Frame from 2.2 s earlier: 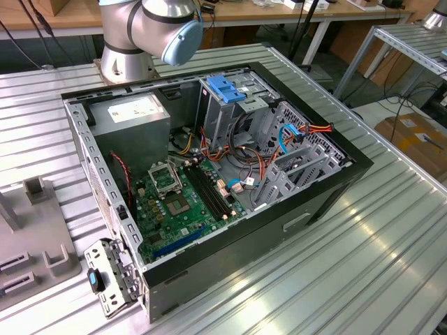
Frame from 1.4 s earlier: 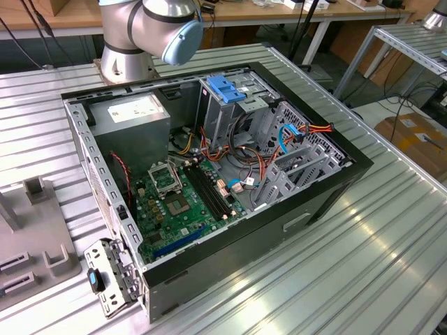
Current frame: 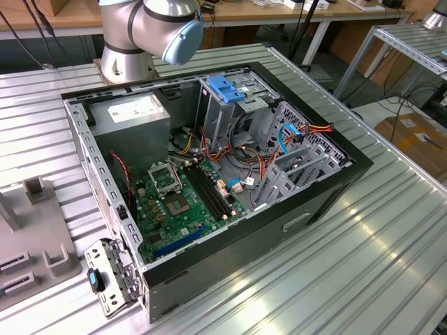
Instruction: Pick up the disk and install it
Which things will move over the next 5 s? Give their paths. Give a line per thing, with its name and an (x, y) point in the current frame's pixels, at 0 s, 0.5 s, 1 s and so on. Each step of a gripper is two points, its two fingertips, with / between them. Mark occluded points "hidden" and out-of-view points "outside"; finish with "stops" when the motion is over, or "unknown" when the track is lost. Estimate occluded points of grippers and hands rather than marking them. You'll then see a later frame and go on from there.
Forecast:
hard disk in blue caddy: hidden hidden hidden hidden hidden (4, 76) (8, 64) (14, 58) (23, 54) (36, 53) (49, 51)
gripper: outside outside outside outside outside outside outside outside outside/(4, 33) (19, 20)/(25, 31) (41, 19)/(47, 29)

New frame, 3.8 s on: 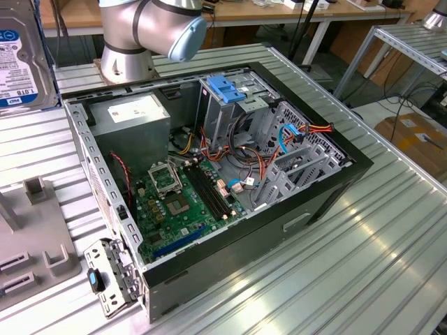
hard disk in blue caddy: (18, 54) (31, 53) (44, 52) (57, 51) (70, 49) (83, 48) (95, 47) (107, 47) (117, 46) (126, 45) (135, 44)
gripper: outside (11, 21)/(16, 32) (34, 19)/(40, 30) (52, 18)/(58, 28) (68, 17)/(74, 27) (82, 16)/(88, 26) (96, 15)/(103, 25) (107, 14)/(114, 24) (115, 14)/(123, 23) (124, 13)/(132, 22) (137, 12)/(144, 21)

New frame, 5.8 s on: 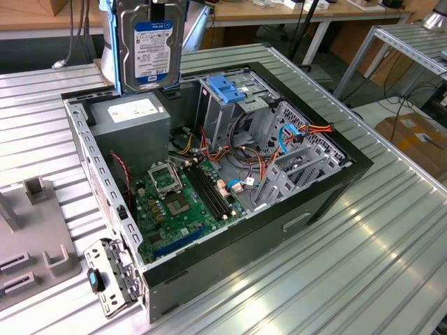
hard disk in blue caddy: (149, 43) (149, 43) (150, 43) (150, 43) (157, 43) (165, 42) (173, 41) (182, 40) (189, 40) (197, 39) (203, 39)
gripper: (148, 12)/(155, 21) (148, 12)/(156, 20) (148, 12)/(156, 20) (148, 12)/(156, 20) (156, 11)/(163, 20) (167, 11)/(175, 19) (175, 10)/(183, 18) (181, 10)/(189, 18) (187, 9)/(195, 17) (197, 9)/(205, 17) (204, 8)/(212, 16)

